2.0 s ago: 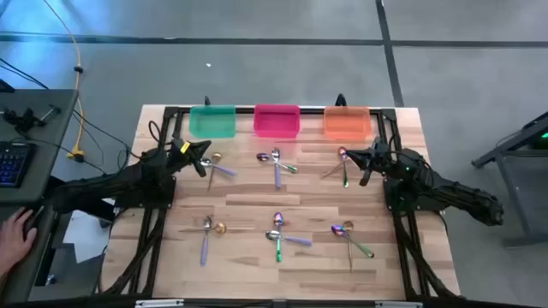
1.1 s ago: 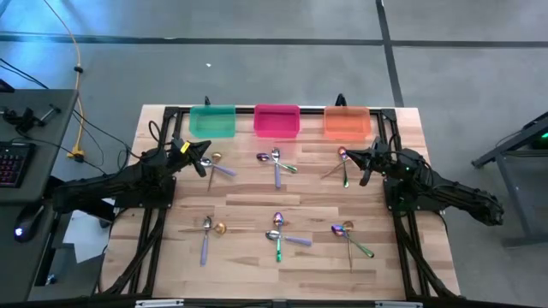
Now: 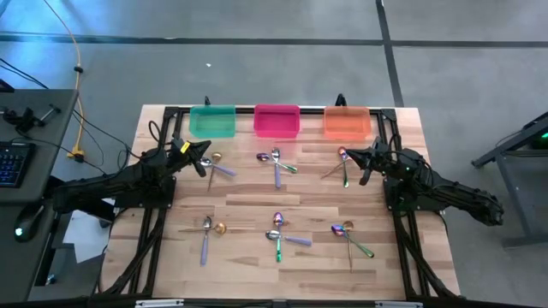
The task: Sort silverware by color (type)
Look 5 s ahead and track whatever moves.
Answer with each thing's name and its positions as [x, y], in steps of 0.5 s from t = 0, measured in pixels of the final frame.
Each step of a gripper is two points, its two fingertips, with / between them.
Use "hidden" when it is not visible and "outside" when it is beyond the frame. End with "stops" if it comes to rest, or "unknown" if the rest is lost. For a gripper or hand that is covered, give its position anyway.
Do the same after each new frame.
silver spoon with lavender handle: [289, 239] [289, 239] [289, 239] [289, 239] [289, 239] [289, 239] [289, 239] [287, 234] [283, 223] [278, 164] [280, 118]
robot's right gripper: [346, 151]/[346, 151] [348, 146]/[348, 146] [347, 146]/[347, 146] [325, 157]/[326, 153] [301, 174]/[304, 168] [293, 221]/[295, 216] [289, 242]/[292, 232] [292, 239]/[293, 235] [285, 226]/[285, 225] [280, 160]/[280, 160] [283, 119]/[283, 119]

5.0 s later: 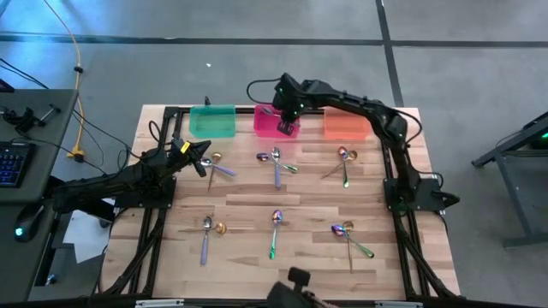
silver spoon with lavender handle: [280, 118] [279, 122] [277, 129] stops
gold spoon: [340, 164] [340, 164] [340, 164] [340, 164] hidden [340, 164] hidden hidden [342, 166] [334, 154] [343, 125]
robot's right gripper: [283, 119]/[283, 119] [280, 124]/[280, 124] [282, 127]/[284, 123] [283, 128]/[283, 127] [285, 161]/[285, 161] [318, 173]/[320, 172] [334, 171]/[337, 164] [337, 172]/[337, 165] [336, 171]/[336, 170] [327, 159]/[327, 159] [342, 119]/[342, 119]

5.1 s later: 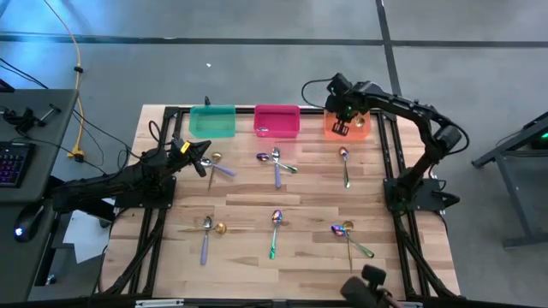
robot's left gripper: [211, 142]/[211, 142] [211, 142]/[211, 142] [211, 142]/[211, 142] [211, 142]/[211, 142] [211, 142]/[211, 142] [211, 142]/[211, 142] [223, 162]/[223, 162] [236, 184]/[236, 184] [237, 189]/[237, 192] [256, 167]/[256, 169] [272, 155]/[271, 163]
robot's right gripper: [341, 117]/[341, 117] [347, 118]/[347, 118] [344, 123]/[344, 123] [344, 124]/[346, 119] [316, 120]/[316, 119] [300, 130]/[300, 130] [295, 141]/[295, 141] stops

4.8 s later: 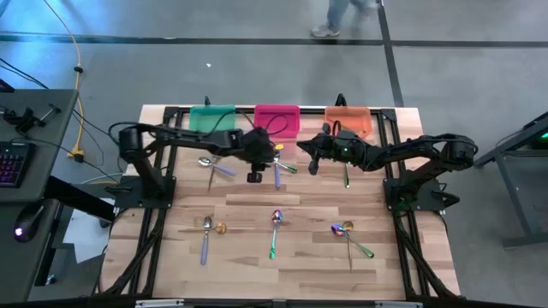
iridescent spoon with green handle: [277, 163] [272, 160] [268, 157] [264, 154] [225, 121] [215, 119] [213, 123] stops
robot's left gripper: [270, 160]/[270, 166] [269, 156]/[267, 163] [264, 161]/[264, 162] [257, 154]/[257, 154] [219, 125]/[219, 125] [206, 122]/[206, 122] [208, 126]/[209, 127] [212, 122]/[213, 123] [238, 141]/[238, 141] [236, 151]/[236, 151] [236, 158]/[236, 158]
robot's right gripper: [296, 144]/[296, 144] [296, 145]/[296, 145] [296, 145]/[296, 145] [296, 145]/[296, 145] [297, 145]/[297, 145] [297, 145]/[297, 145] [296, 145]/[296, 145] [296, 145]/[296, 145] [293, 147]/[293, 147] [300, 159]/[300, 158] [306, 172]/[312, 167]

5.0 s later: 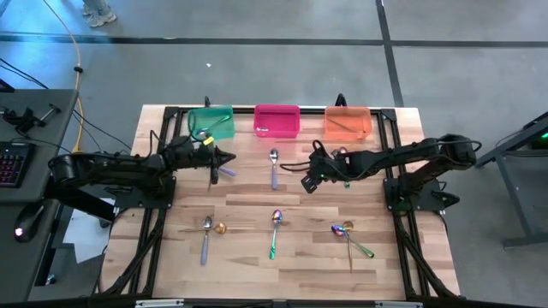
silver spoon with lavender handle: [218, 167] [218, 167] hidden [212, 171] [213, 170] [220, 163] [232, 153] [250, 138] [269, 124] [273, 121] [274, 122]
robot's left gripper: [236, 158]/[236, 158] [236, 169]/[236, 172] [233, 167]/[234, 175] [231, 171]/[231, 177] [230, 173]/[229, 176] [234, 171]/[234, 174] [254, 148]/[254, 151] [280, 120]/[281, 123] [285, 112]/[285, 115] [284, 120]/[284, 121] [291, 113]/[291, 114]
robot's right gripper: [306, 172]/[312, 167] [297, 176]/[302, 169] [297, 177]/[301, 169] [293, 158]/[297, 152] [294, 137]/[295, 137] stops

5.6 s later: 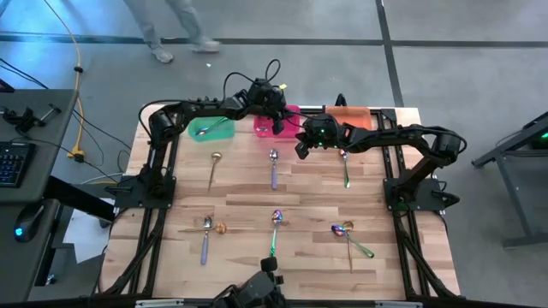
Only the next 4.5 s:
iridescent spoon with green handle: [352, 240] [352, 240] [352, 240] [352, 240] [352, 240] [352, 240] [352, 238] [349, 237] [343, 233] [308, 194]
robot's left gripper: [291, 114]/[292, 116] [283, 111]/[284, 111] [261, 134]/[261, 134] [248, 158]/[248, 158] [244, 168]/[244, 168] stops
robot's right gripper: [296, 136]/[296, 136] [296, 136]/[296, 136] [293, 136]/[293, 136] [286, 153]/[286, 153] [295, 195]/[296, 192] [338, 238]/[344, 231] [344, 240]/[348, 235] [346, 235]/[346, 235] [340, 231]/[340, 231] [295, 194]/[295, 194]

